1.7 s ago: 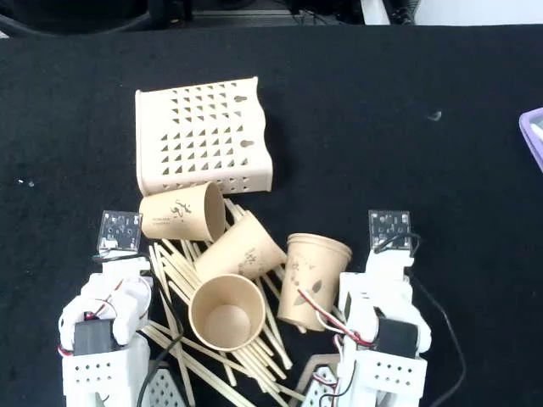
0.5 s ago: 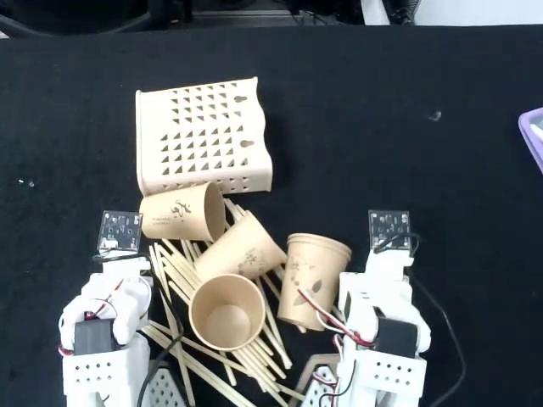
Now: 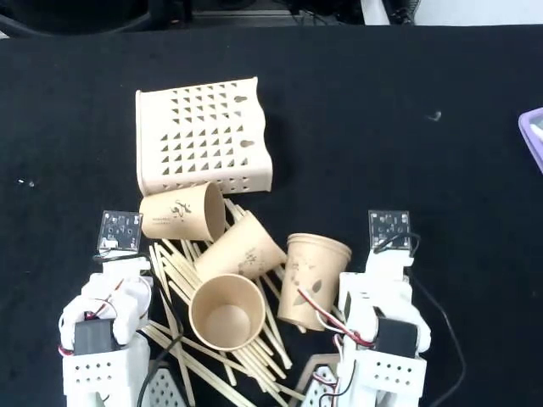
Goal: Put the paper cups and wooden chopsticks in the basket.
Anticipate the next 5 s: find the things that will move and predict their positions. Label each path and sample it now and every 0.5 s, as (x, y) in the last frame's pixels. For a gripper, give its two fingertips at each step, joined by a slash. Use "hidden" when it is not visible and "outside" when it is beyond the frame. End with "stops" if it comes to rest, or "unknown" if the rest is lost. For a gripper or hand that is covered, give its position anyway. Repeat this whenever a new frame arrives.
beige plastic basket: (204, 137) (204, 137) (204, 137) (204, 137) (204, 137) (204, 137) (204, 137) (195, 137) (141, 127) (102, 120) (102, 120)
brown paper cup: (183, 213) (183, 213) (183, 213) (183, 213) (183, 213) (183, 213) (183, 213) (184, 211) (185, 206) stops
double-rimmed brown paper cup: (312, 281) (312, 281) (317, 281) (340, 286) (363, 291) (370, 293) stops
left gripper: (139, 276)/(146, 277) (139, 276)/(146, 277) (127, 271)/(134, 272) (60, 244)/(66, 242) (48, 216)/(54, 213) (92, 183)/(99, 183) (129, 145)/(137, 146) (128, 128)/(135, 130) (76, 127)/(84, 131) (51, 107)/(59, 111) (83, 83)/(91, 86)
right gripper: (363, 276)/(373, 276) (363, 276)/(373, 276) (373, 234)/(387, 234) (389, 191)/(434, 196) (392, 180)/(459, 186) (382, 171)/(440, 174) (355, 180)/(403, 176) (342, 203)/(386, 195) (340, 211)/(383, 202) (336, 219)/(378, 209) (333, 227)/(373, 218)

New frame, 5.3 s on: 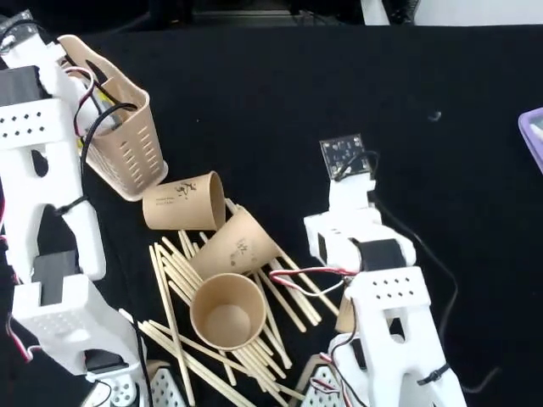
beige plastic basket: (102, 120) (135, 122) (168, 125) (180, 125) (178, 124) (176, 123) (176, 120) (172, 113) (161, 116) (161, 116) (166, 115)
brown paper cup: (185, 202) (186, 215) (187, 228) (187, 231) (187, 226) (186, 223) stops
brown paper cup: (236, 248) (254, 264) (273, 281) (279, 285) (277, 281) stops
brown paper cup: (227, 312) (232, 321) (237, 330) stops
left gripper: (103, 96)/(111, 99) (132, 96)/(139, 101) (160, 97)/(167, 102) (165, 103)/(171, 109) (153, 114)/(160, 120) (146, 122)/(153, 128) (154, 118)/(160, 124) (148, 109)/(155, 113) (150, 101)/(157, 106) (132, 114)/(138, 120) (151, 112)/(157, 118)

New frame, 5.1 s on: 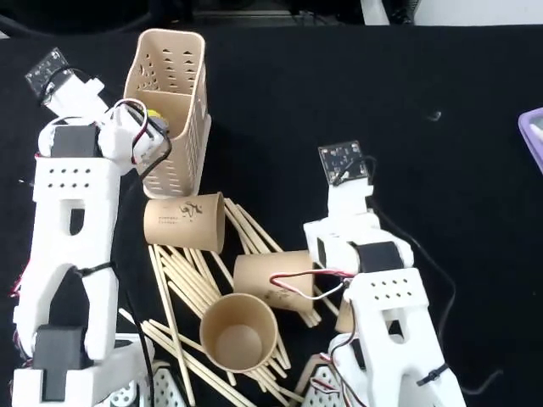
beige plastic basket: (167, 114) (209, 142) (207, 137) (203, 128) stops
double-rimmed brown paper cup: (370, 293) (370, 293) (370, 293) (370, 293) (370, 293) (370, 293) (370, 293) (370, 293) (372, 294) (411, 250) (450, 205)
wooden chopstick: (288, 259) (288, 259) (288, 259) (288, 259) (288, 259) (288, 259) (288, 259) (288, 259) (287, 258) (288, 251) (290, 245)
left gripper: (154, 112)/(161, 118) (154, 119)/(160, 124) (157, 91)/(163, 95) (148, 79)/(155, 83) (143, 96)/(151, 99) (97, 112)/(107, 113) (130, 225)/(137, 230) (142, 249)/(148, 254) stops
right gripper: (333, 231)/(373, 222) (333, 231)/(373, 222) (333, 231)/(373, 222) (333, 231)/(373, 222) (338, 226)/(379, 217) (352, 214)/(394, 204) (397, 257)/(431, 234) (385, 284)/(411, 257) (389, 287)/(405, 267) (417, 251)/(431, 236) (445, 216)/(458, 204)

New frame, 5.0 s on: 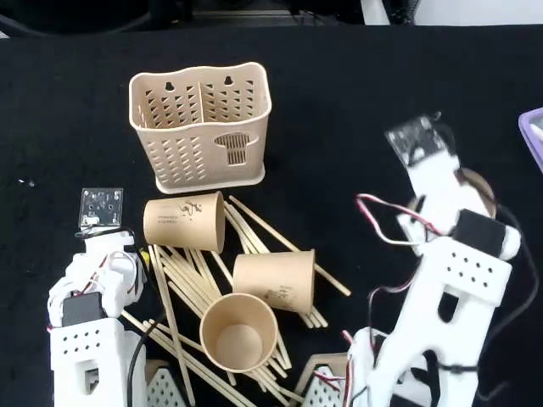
brown paper cup: (275, 281) (275, 281) (275, 281) (275, 281) (275, 281) (275, 281) (275, 281) (275, 281) (275, 281) (276, 269) (277, 239)
double-rimmed brown paper cup: (450, 205) (336, 97) (254, 63) (236, 88) (232, 103) stops
right gripper: (445, 216)/(458, 204) (329, 107)/(343, 97) (248, 73)/(262, 62) (232, 78)/(259, 61) (231, 80)/(281, 54) (255, 181)/(300, 154) (273, 282)/(305, 254) (271, 284)/(303, 255) (283, 285)/(310, 259) (290, 280)/(308, 260) (293, 250)/(304, 238)

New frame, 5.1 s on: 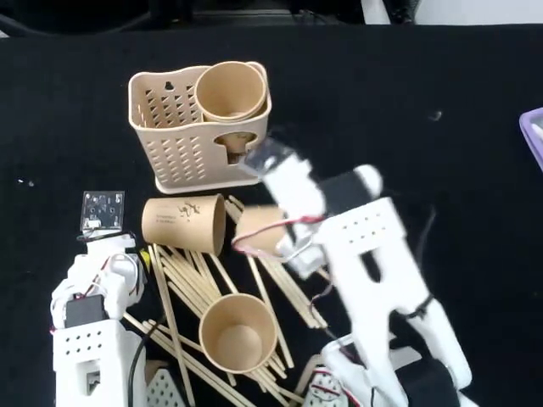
brown paper cup: (277, 233) (295, 218) (313, 203) (335, 159) (322, 83) (257, 53) (233, 64) (232, 92) (231, 98) stops
right gripper: (294, 244)/(304, 233) (306, 225)/(316, 215) (318, 206)/(329, 197) (331, 166)/(343, 156) (310, 99)/(323, 88) (245, 70)/(259, 59) (222, 80)/(238, 66) (220, 88)/(257, 61) (217, 250)/(237, 212) (225, 300)/(235, 273) (237, 313)/(240, 302)

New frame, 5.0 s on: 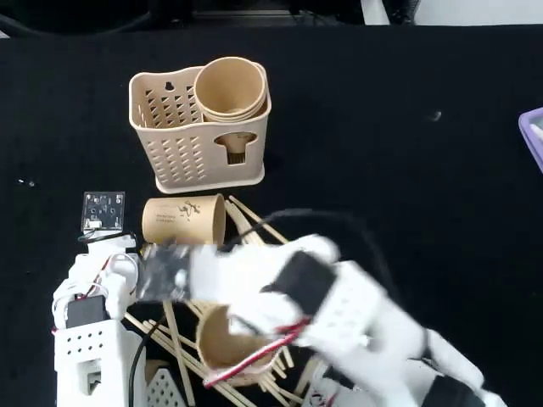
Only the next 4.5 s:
brown paper cup: (236, 343) (231, 229) (226, 116) (227, 74) (231, 80) (230, 88) (230, 93) stops
right gripper: (237, 313)/(240, 302) (241, 205)/(248, 196) (246, 97)/(255, 91) (247, 56)/(258, 51) (247, 59)/(262, 51) (239, 34)/(276, 22) (239, 41)/(285, 24) (231, 100)/(268, 83) (211, 174)/(232, 161) (194, 233)/(204, 224)

